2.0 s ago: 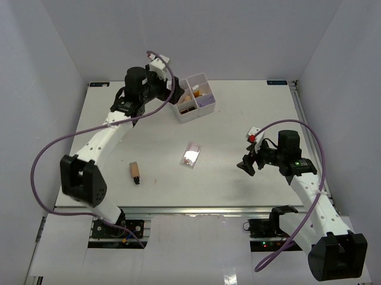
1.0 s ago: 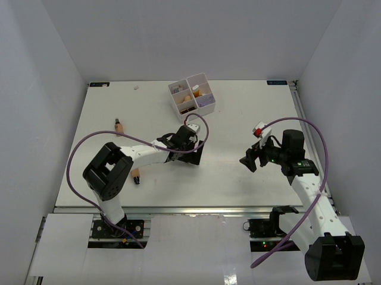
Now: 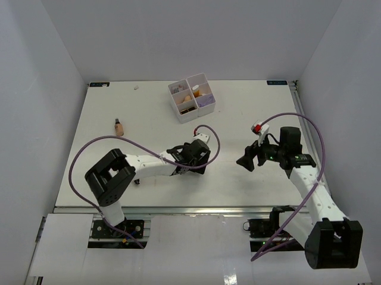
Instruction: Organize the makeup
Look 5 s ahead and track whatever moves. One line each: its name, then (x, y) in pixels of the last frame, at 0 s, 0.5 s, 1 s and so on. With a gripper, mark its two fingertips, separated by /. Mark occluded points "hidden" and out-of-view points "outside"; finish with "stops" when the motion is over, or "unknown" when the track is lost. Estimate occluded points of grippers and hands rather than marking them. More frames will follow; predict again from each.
clear flat makeup packet: hidden (226, 157) (229, 154) (233, 151) (236, 151) (236, 157) (232, 162) (230, 163) (228, 164) (220, 161) (199, 123)
robot's left gripper: (190, 162)/(202, 166) (211, 160)/(224, 166) (221, 153)/(234, 159) (223, 152)/(236, 159) (225, 147)/(240, 160) (209, 132)/(216, 148) (219, 152)/(220, 163) (225, 152)/(226, 160) (229, 156)/(229, 158) (225, 158)/(225, 160) (201, 126)/(203, 128)
robot's right gripper: (236, 161)/(247, 149) (231, 146)/(241, 141) (231, 147)/(239, 145) (231, 146)/(233, 145) (237, 145)/(238, 144) (238, 154)/(238, 152) (233, 159)/(233, 157) (229, 161)/(229, 158) (229, 161)/(229, 159) (228, 167)/(228, 153) (230, 168)/(233, 151)

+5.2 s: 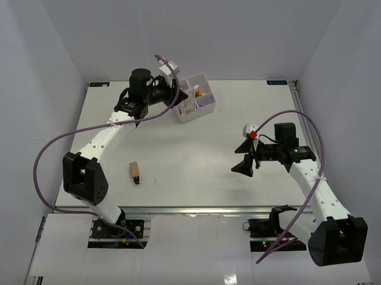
clear flat makeup packet: (187, 102) (182, 88) (179, 82) (178, 82) (178, 85) (178, 88) stops
robot's left gripper: (186, 94)/(188, 96) (182, 76)/(184, 78) (178, 72)/(180, 74) (179, 72)/(181, 74) (180, 77)/(181, 78) (179, 77)/(181, 80) (171, 76)/(182, 85) (133, 98)/(151, 100) (132, 161)/(143, 155) (130, 172)/(142, 167) (133, 171)/(140, 169)
robot's right gripper: (231, 169)/(234, 152) (231, 169)/(236, 152) (232, 167)/(237, 151) (233, 168)/(238, 151) (233, 167)/(238, 151) (233, 168)/(238, 152) (234, 167)/(239, 151) (239, 159)/(248, 145) (241, 158)/(251, 144) (240, 158)/(250, 145) (239, 161)/(247, 146)

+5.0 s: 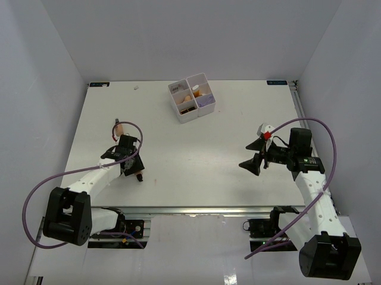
beige tube with black cap: (137, 170) (174, 170) (205, 170) (220, 173) (226, 177) (227, 178) (227, 180) (227, 183) (224, 176) (219, 162) (224, 147)
robot's left gripper: (134, 171)/(141, 168) (172, 164)/(177, 163) (209, 175)/(212, 178) (222, 172)/(224, 174) (227, 178)/(229, 180) (229, 179)/(231, 181) (228, 180)/(230, 182) (228, 162)/(235, 170) (197, 149)/(206, 158) (196, 145)/(205, 157) (204, 139)/(211, 154)
robot's right gripper: (238, 164)/(245, 147) (239, 182)/(239, 160) (237, 169)/(238, 147) (239, 190)/(232, 168) (236, 182)/(230, 164) (233, 180)/(229, 170) (233, 179)/(229, 171) (234, 180)/(230, 172) (229, 184)/(228, 175) (223, 165)/(223, 157) (228, 153)/(227, 145)

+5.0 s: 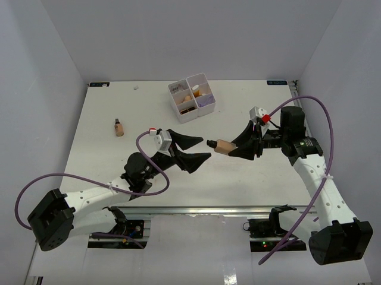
beige tube with black cap: (224, 147) (225, 146) (226, 145) (225, 143) (225, 142) (224, 145) (221, 150) (219, 153) (218, 153) (216, 153) (200, 117)
robot's left gripper: (203, 138)/(211, 153) (206, 140)/(212, 156) (201, 141)/(207, 160) (194, 146)/(201, 166) (197, 148)/(203, 168) (203, 143)/(209, 163) (213, 136)/(217, 157) (218, 144)/(220, 155) (220, 147)/(222, 156) (218, 148)/(220, 156) (196, 117)/(201, 121)
robot's right gripper: (228, 153)/(227, 145) (229, 151)/(228, 143) (229, 151)/(229, 142) (229, 148)/(229, 140) (229, 148)/(229, 140) (229, 152)/(228, 144) (225, 158)/(224, 150) (224, 159)/(222, 151) (223, 159)/(222, 151) (223, 163)/(221, 146) (226, 165)/(232, 145)

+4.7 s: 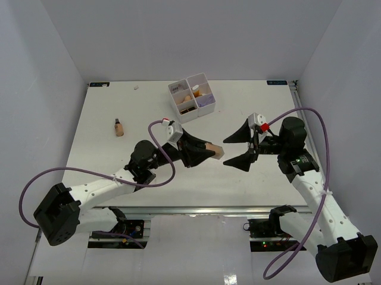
beige tube with black cap: (211, 149) (195, 101) (195, 80) (193, 78) hidden hidden hidden (199, 84) stops
robot's left gripper: (212, 144)/(215, 151) (194, 95)/(200, 98) (197, 75)/(202, 78) (194, 72)/(199, 75) (191, 73)/(196, 76) (190, 72)/(197, 77) (188, 74)/(197, 80) (170, 66)/(188, 74) (144, 128)/(162, 130) (138, 148)/(155, 145) (136, 154)/(154, 149)
robot's right gripper: (223, 162)/(223, 141) (228, 169)/(233, 150) (228, 169)/(233, 150) (228, 169)/(234, 150) (228, 169)/(233, 150) (228, 169)/(233, 150) (228, 169)/(233, 150) (233, 163)/(241, 146) (236, 161)/(245, 145) stops

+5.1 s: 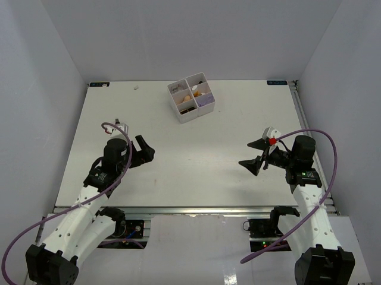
small foundation bottle: (119, 128) hidden hidden (119, 128) (125, 128) (140, 129) (154, 129) (187, 148) (217, 160) (229, 152) (236, 151)
robot's left gripper: (135, 155)/(153, 150) (125, 153)/(142, 145) (112, 132)/(126, 126) (113, 133)/(126, 128) (115, 134)/(122, 132) (121, 137)/(128, 134) (148, 136)/(156, 134) (186, 158)/(191, 160) (213, 167)/(218, 172) (226, 157)/(231, 162) (234, 153)/(239, 159)
robot's right gripper: (239, 161)/(247, 144) (239, 161)/(247, 145) (238, 162)/(246, 145) (238, 162)/(246, 145) (238, 162)/(246, 145) (238, 162)/(246, 145) (239, 162)/(247, 145) (239, 155)/(245, 142) (239, 142)/(244, 137) (236, 145)/(241, 143) (234, 145)/(238, 144)

